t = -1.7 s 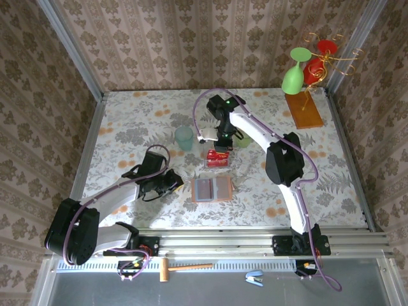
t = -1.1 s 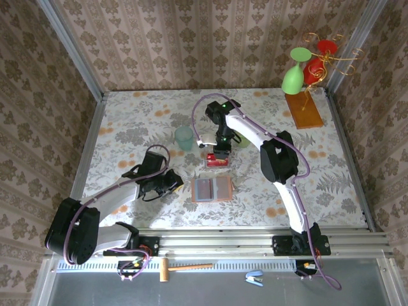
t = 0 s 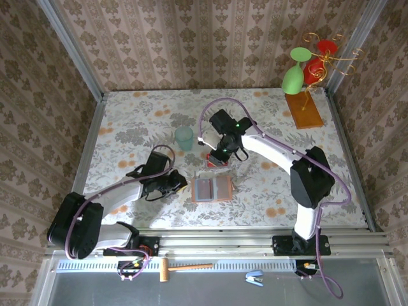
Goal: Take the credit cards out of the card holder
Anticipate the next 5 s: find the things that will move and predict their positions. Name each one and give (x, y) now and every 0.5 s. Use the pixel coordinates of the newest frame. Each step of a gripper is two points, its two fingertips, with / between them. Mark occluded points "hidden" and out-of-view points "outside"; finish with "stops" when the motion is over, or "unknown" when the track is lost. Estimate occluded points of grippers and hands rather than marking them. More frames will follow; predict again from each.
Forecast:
robot's left gripper: (185, 186)/(187, 184) (192, 190)/(193, 189) (193, 190)/(194, 189) (193, 190)/(194, 189) (193, 190)/(194, 189) (193, 189)/(194, 189) (193, 190)/(194, 189) (193, 190)/(194, 189) (195, 180)/(197, 178) (199, 183)/(202, 181) (200, 183)/(203, 181)
robot's right gripper: (213, 161)/(216, 157) (212, 172)/(215, 171) (212, 174)/(214, 174) (206, 181)/(210, 182) (203, 187)/(208, 188) (204, 188)/(209, 190) (205, 188)/(210, 190) (208, 189)/(214, 190) stops

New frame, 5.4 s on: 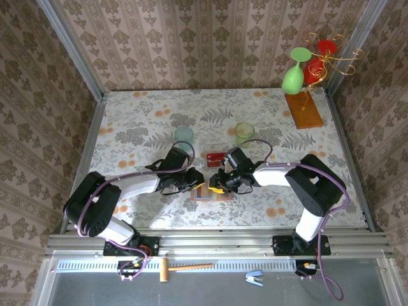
robot's left gripper: (202, 183)/(204, 182) (202, 184)/(205, 182) (206, 179)/(211, 176) (213, 180)/(222, 176) (219, 183)/(229, 178) (219, 184)/(229, 180) (219, 181)/(229, 177) (208, 180)/(218, 175) (200, 186)/(205, 183) (200, 189)/(203, 187) (199, 190)/(202, 188)
robot's right gripper: (210, 187)/(213, 189) (209, 182)/(214, 185) (219, 174)/(224, 177) (228, 173)/(233, 176) (234, 175)/(240, 179) (235, 176)/(241, 180) (235, 177)/(240, 181) (221, 176)/(228, 180) (212, 180)/(216, 182) (210, 184)/(212, 185) (209, 186)/(211, 187)

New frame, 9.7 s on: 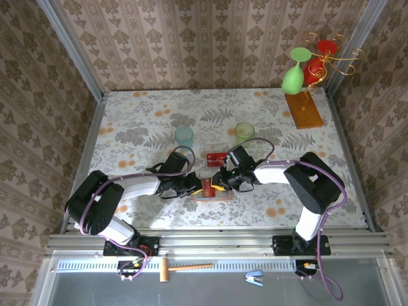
second red credit card: (208, 188) (210, 188) (214, 187) (216, 187) (215, 187) (216, 187) (217, 187) (219, 187) (219, 187) (219, 187) (219, 179)
robot's left gripper: (201, 189)/(202, 188) (201, 189)/(202, 188) (201, 189)/(202, 188) (199, 189)/(203, 186) (190, 189)/(197, 186) (190, 192)/(196, 188) (193, 192)/(198, 190) (192, 192)/(198, 190) (192, 191)/(197, 189) (192, 191)/(197, 189) (190, 188)/(195, 185)
robot's right gripper: (212, 185)/(214, 186) (215, 184)/(217, 185) (223, 184)/(224, 184) (218, 182)/(219, 183) (215, 183)/(217, 184) (215, 183)/(217, 184) (216, 185)/(218, 186) (219, 185)/(222, 186) (220, 184)/(222, 185) (221, 184)/(222, 185) (222, 177)/(222, 177)

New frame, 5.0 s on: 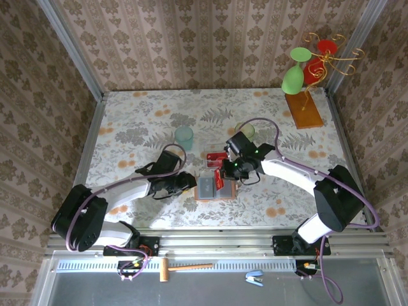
second red credit card: (219, 179) (219, 172) (219, 166) (219, 159) (219, 156) (218, 155) (218, 157) stops
robot's left gripper: (190, 188)/(195, 185) (186, 184)/(192, 181) (183, 184)/(188, 181) (182, 185)/(187, 181) (180, 184)/(185, 181) (179, 183)/(184, 179) (179, 183)/(184, 179) (181, 182)/(186, 178) (189, 180)/(194, 177) (195, 183)/(199, 181) (196, 186)/(198, 185)
robot's right gripper: (222, 177)/(222, 177) (225, 164)/(225, 164) (229, 165)/(229, 165) (223, 155)/(223, 155) (222, 150)/(222, 150) (219, 152)/(219, 152) (220, 156)/(220, 154) (222, 158)/(222, 155) (213, 163)/(215, 159) (213, 172)/(216, 171) (213, 178)/(215, 178)

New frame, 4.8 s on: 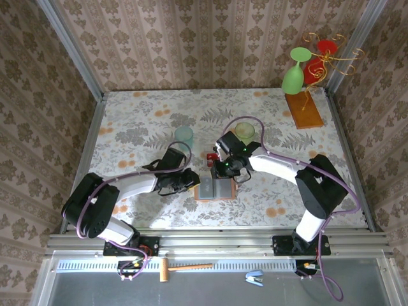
robot's right gripper: (213, 176)/(215, 176) (209, 178)/(211, 178) (207, 181)/(210, 182) (206, 183)/(210, 184) (207, 186)/(211, 187) (210, 186)/(214, 187) (211, 185)/(215, 186) (212, 184)/(216, 186) stops

